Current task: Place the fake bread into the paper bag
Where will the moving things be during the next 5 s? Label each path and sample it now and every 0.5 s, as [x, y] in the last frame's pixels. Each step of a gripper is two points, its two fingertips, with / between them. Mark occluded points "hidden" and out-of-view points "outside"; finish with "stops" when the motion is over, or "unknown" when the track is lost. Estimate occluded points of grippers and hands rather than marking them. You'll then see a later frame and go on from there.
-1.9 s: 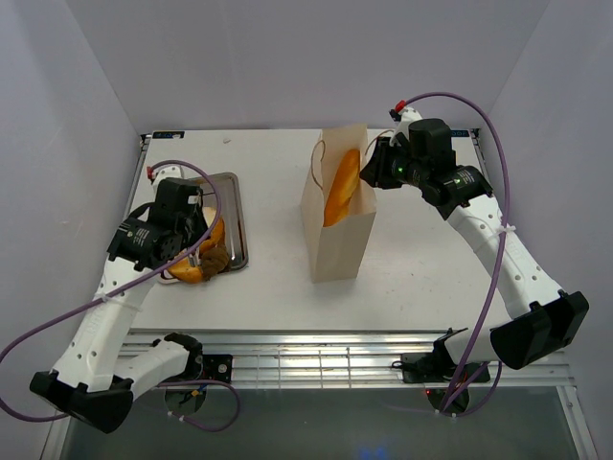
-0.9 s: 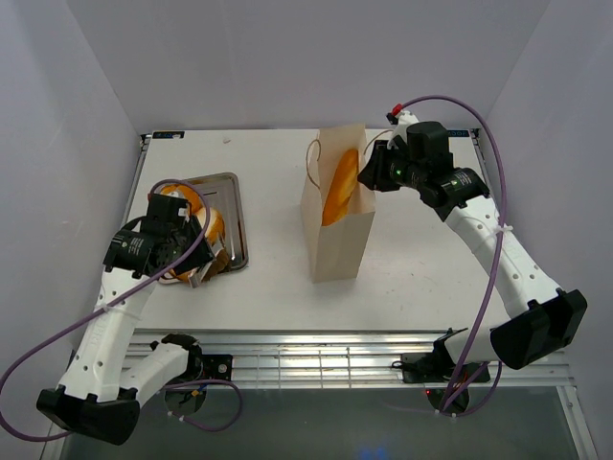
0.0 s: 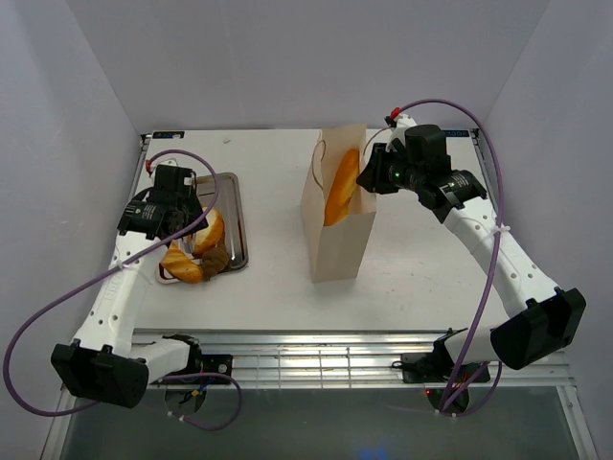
metal tongs: [189, 220] [189, 218] [193, 225] [196, 229] [198, 231] [198, 224] [200, 219] [198, 218] [193, 214] [149, 207] [136, 224]
robot's left gripper: [177, 230]/[197, 223] [181, 230]/[201, 224] [185, 239]/[204, 233] [192, 240]/[205, 235] [201, 239]/[210, 236] [199, 227]/[207, 223] [199, 227]/[209, 223] [205, 219]/[215, 215] [191, 217]/[203, 211] [142, 211]/[151, 201] [135, 232]/[142, 220]

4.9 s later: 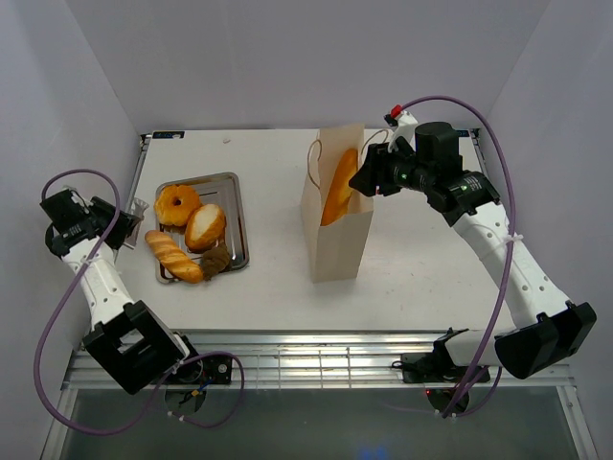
ring-shaped orange bread: [178, 205] [178, 205] [178, 205] [178, 205] [178, 205] [178, 204] [178, 203] [176, 202] [175, 200] [181, 179] [224, 140]
metal tongs: [134, 223] [144, 228] [147, 228] [150, 227] [152, 227] [155, 228] [154, 229] [150, 227] [148, 225] [153, 211] [180, 181]
robot's left gripper: [131, 230]/[138, 218] [140, 236]/[147, 223] [143, 236]/[149, 222] [145, 237]/[152, 221] [147, 237]/[153, 222] [149, 239]/[155, 223] [150, 235]/[154, 226] [147, 232]/[150, 224] [144, 227]/[147, 220] [147, 216]/[150, 210] [177, 184]/[180, 179]

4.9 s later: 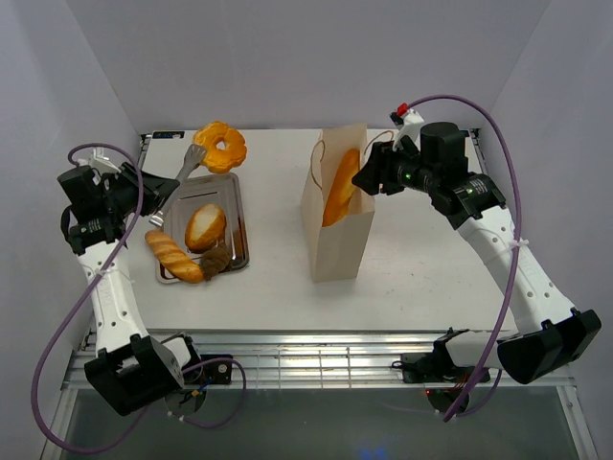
ring-shaped orange bread: [219, 147] [255, 95] [279, 88] [319, 83] [360, 110] [346, 135] [333, 154] [333, 163] [332, 197] [333, 213] [331, 213]
metal tongs: [177, 186] [195, 149] [208, 148] [242, 131] [285, 151] [279, 176] [272, 189] [274, 189] [273, 184] [258, 163] [193, 173]
robot's left gripper: [173, 187]/[176, 181] [189, 149]/[193, 146] [201, 148]/[204, 146] [241, 129]/[245, 127] [284, 152]/[290, 152] [268, 179]/[275, 178] [268, 187]/[275, 186] [268, 188]/[277, 186] [264, 185]/[280, 182] [251, 154]/[265, 153] [184, 175]/[198, 166]
robot's right gripper: [353, 179]/[368, 175] [358, 174]/[371, 171] [363, 172]/[376, 170] [367, 169]/[380, 168] [368, 168]/[381, 167] [370, 167]/[382, 166] [370, 167]/[380, 166] [367, 167]/[377, 166] stops

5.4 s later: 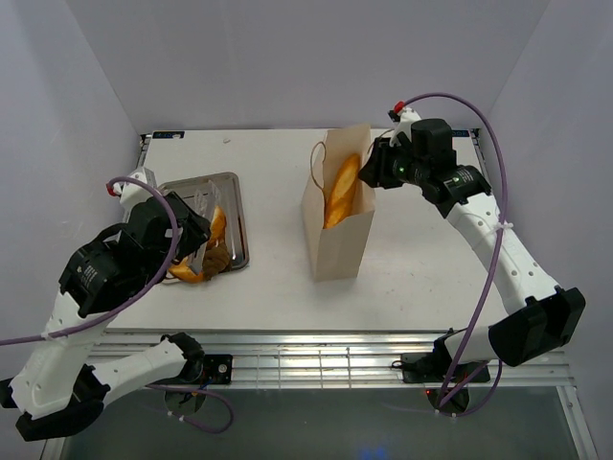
ridged baguette: [174, 257] [174, 257] [174, 257] [174, 257] [174, 257] [174, 257] [174, 257] [176, 257] [185, 221] [241, 138] [303, 103]
metal tongs: [202, 228] [195, 217] [186, 221] [181, 223] [180, 222] [180, 224] [180, 227] [179, 224] [174, 202] [209, 158] [253, 135]
robot's left gripper: [193, 230]/[207, 221] [182, 226]/[190, 222] [159, 234]/[172, 229] [155, 249]/[172, 243] [155, 243]/[175, 236] [158, 248]/[177, 242] [160, 253]/[179, 246] [164, 249]/[177, 245] [164, 218]/[177, 212] [202, 155]/[213, 152] [233, 136]/[238, 143]
robot's right gripper: [359, 174]/[369, 173] [358, 179]/[367, 177] [355, 180]/[364, 179] [351, 184]/[360, 183] [352, 185]/[361, 184] [352, 185]/[360, 184] [351, 186]/[360, 184] [351, 186]/[360, 184] [353, 185]/[361, 184] [357, 175]/[366, 175] [362, 167]/[371, 166]

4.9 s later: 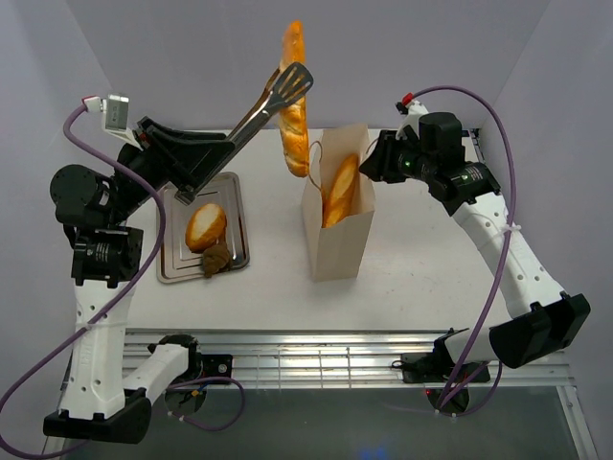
ridged baguette: [294, 99] [360, 128] [362, 138] [355, 141] [347, 164] [327, 194] stops
metal tongs: [244, 133] [310, 148] [317, 155] [314, 157] [311, 173] [253, 256] [215, 286] [209, 311] stops
robot's left gripper: [225, 134]/[232, 140] [303, 151]/[308, 158] [302, 156]/[309, 163] [297, 158]/[307, 166] [293, 159]/[305, 169] [287, 156]/[299, 165] [248, 197]/[264, 193] [234, 257]/[247, 244] [232, 303]/[245, 282] [234, 315]/[247, 294] [237, 322]/[249, 301]
robot's right gripper: [361, 168]/[370, 167] [364, 166]/[374, 165] [364, 167]/[374, 167] [363, 169]/[373, 168] [363, 169]/[373, 168] [363, 169]/[373, 168] [363, 169]/[373, 169] [362, 170]/[373, 169] [362, 172]/[374, 171] [362, 173]/[373, 172] [360, 180]/[371, 179]

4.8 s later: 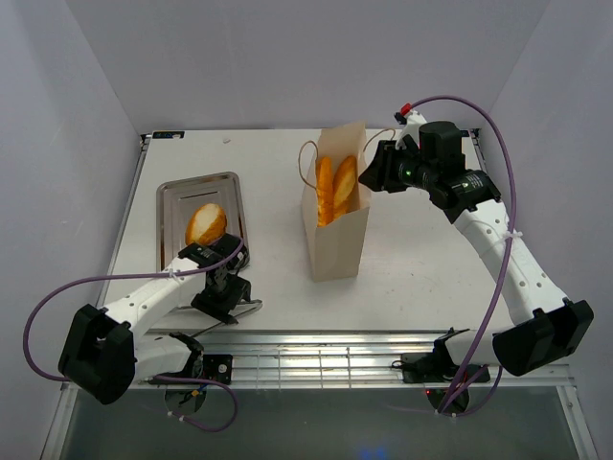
metal tongs: [209, 312] [209, 312] [209, 312] [201, 313] [196, 305] [193, 274] [186, 262] [182, 228] [211, 223] [244, 241] [271, 259]
robot's left gripper: [236, 323]/[247, 302] [243, 317]/[253, 296] [248, 319]/[257, 300] [246, 320]/[250, 310] [239, 316]/[243, 306] [237, 284]/[239, 276] [226, 281]/[228, 275] [218, 239]/[219, 232] [240, 226]/[246, 224] [268, 253]/[274, 253] [270, 295]/[276, 295]

